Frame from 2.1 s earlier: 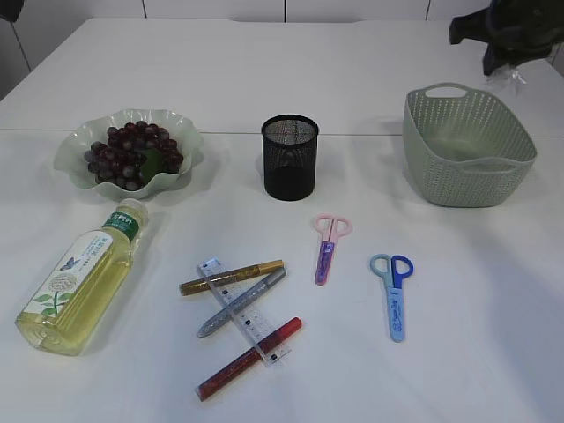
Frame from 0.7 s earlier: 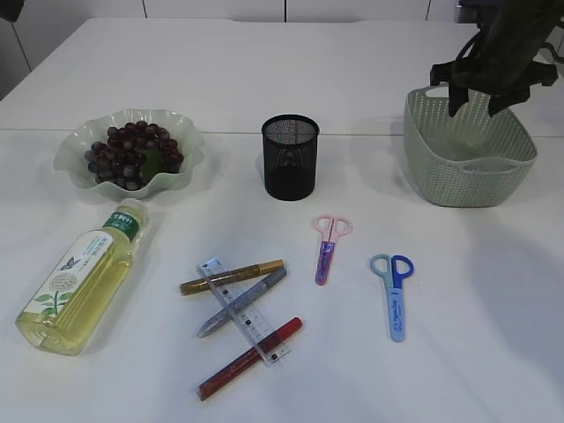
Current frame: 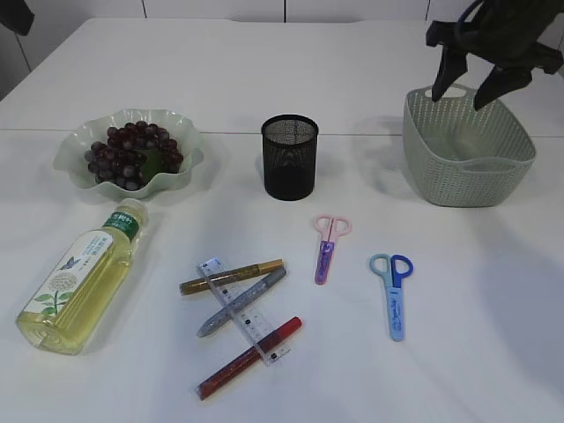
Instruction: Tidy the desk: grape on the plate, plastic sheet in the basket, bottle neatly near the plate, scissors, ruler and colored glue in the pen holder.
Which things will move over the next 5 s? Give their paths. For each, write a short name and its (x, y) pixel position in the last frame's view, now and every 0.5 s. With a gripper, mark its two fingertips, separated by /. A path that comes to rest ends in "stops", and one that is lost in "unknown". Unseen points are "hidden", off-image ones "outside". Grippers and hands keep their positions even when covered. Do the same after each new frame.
bottle of yellow tea: (82, 279) (82, 279) (82, 279) (82, 279) (82, 279) (82, 279) (82, 279) (81, 277) (69, 308) (57, 305) (36, 256)
robot's left gripper: outside/(26, 25) (25, 121)/(72, 120) (68, 203)/(112, 204) (79, 229)/(123, 230) (79, 248)/(123, 250) (82, 261)/(125, 264) (85, 268)/(126, 270) (89, 267)/(122, 269) (78, 291)/(113, 293) (60, 298)/(96, 299) (33, 241)/(71, 242)
robot's right gripper: (438, 95)/(476, 102) (468, 27)/(511, 38) outside/(553, 14) stops

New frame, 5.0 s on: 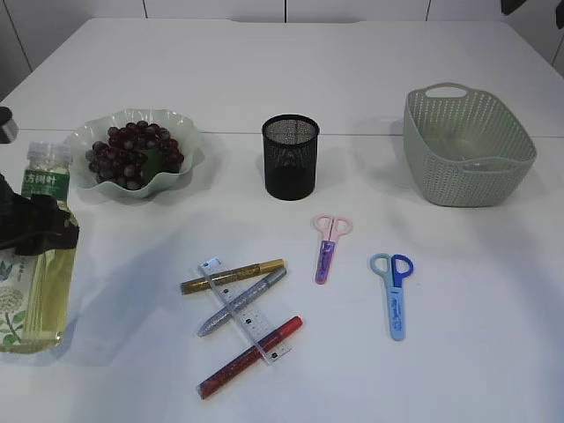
bottle of yellow tea: (34, 251) (32, 181) (48, 146) (67, 173) (82, 168) (88, 170) (87, 176) (87, 178) (88, 186) stops
robot's left gripper: (31, 233)/(69, 234) (18, 152)/(57, 153) (37, 128)/(75, 130) (59, 159)/(94, 161) (77, 159)/(110, 161) (84, 159)/(117, 162) (81, 168)/(115, 171) (78, 169)/(120, 173) (73, 167)/(118, 172) (60, 138)/(108, 144) (21, 69)/(74, 74)
robot's right gripper: (508, 2)/(556, 16) (508, 2)/(556, 16) (509, 5)/(556, 14) (513, 7)/(559, 13) (516, 8)/(562, 13) stops

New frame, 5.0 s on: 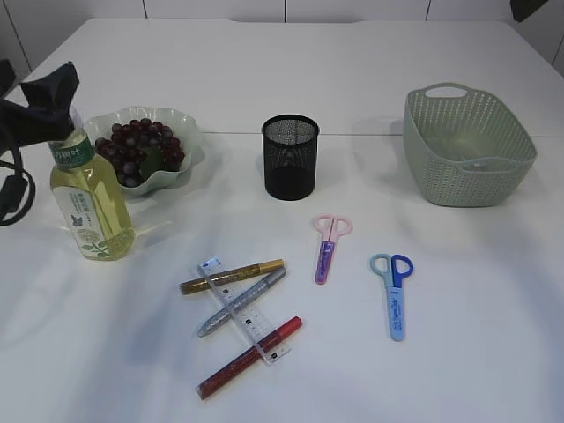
robot's left gripper: (21, 69)/(74, 74) outside/(33, 82) outside outside outside outside stops
robot's right gripper: (519, 9)/outside (520, 9)/outside (513, 6)/(559, 14) (541, 30)/outside outside outside outside (485, 168)/(538, 180) (434, 237)/(479, 242) (401, 263)/(440, 266) (378, 281)/(415, 284)

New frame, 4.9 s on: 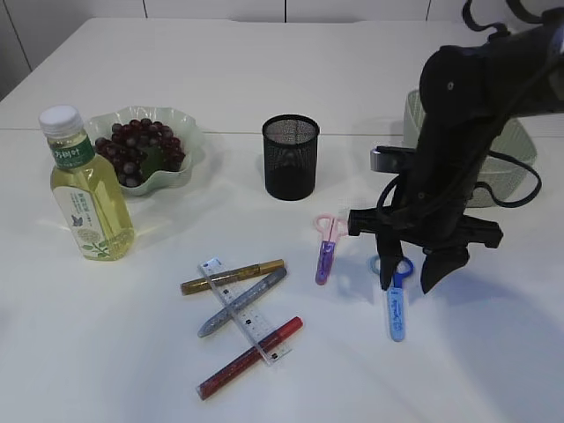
robot's right gripper: (385, 284)/(422, 287) (375, 276)/(411, 277) (378, 286)/(414, 287) (379, 297)/(415, 298) (377, 301)/(413, 302) (381, 298)/(417, 300) (375, 295)/(411, 298) (375, 293)/(410, 297) (379, 293)/(414, 295) (379, 293)/(414, 295) (380, 301)/(415, 304)

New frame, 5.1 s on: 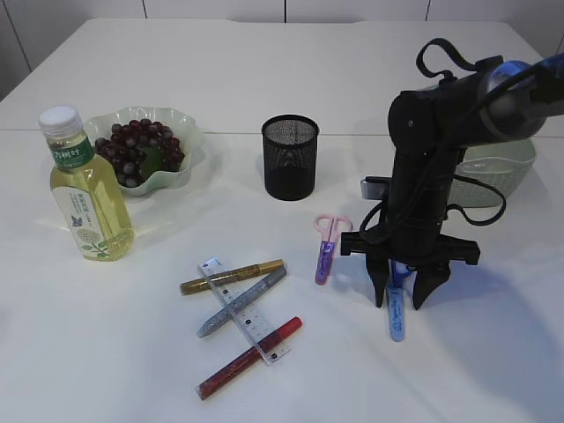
blue scissors: (393, 293) (393, 293) (394, 293) (395, 293) (385, 296) (373, 268) (358, 170) (331, 63) (307, 40) (293, 58) (291, 80)
robot's right gripper: (380, 303)/(415, 305) (379, 303)/(414, 305) (388, 303)/(404, 304) (391, 301)/(406, 301) (384, 302)/(399, 300) (369, 275)/(383, 272) (354, 182)/(368, 179) (324, 73)/(338, 72) (300, 53)/(313, 51) (287, 72)/(299, 70) (287, 92)/(298, 91)

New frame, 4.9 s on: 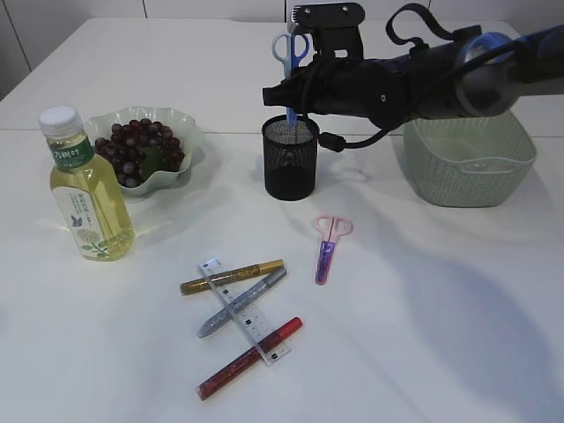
blue scissors: (291, 78) (291, 90) (291, 123) (292, 156) stops
robot's right gripper: (287, 90)/(298, 88) (286, 98)/(299, 96) (281, 90)/(304, 87) (288, 69)/(314, 68) (295, 76)/(324, 77) (292, 76)/(321, 78) (330, 75)/(362, 76) (365, 85)/(399, 85) (372, 121)/(406, 120) (380, 154)/(414, 153) (387, 168)/(421, 166)

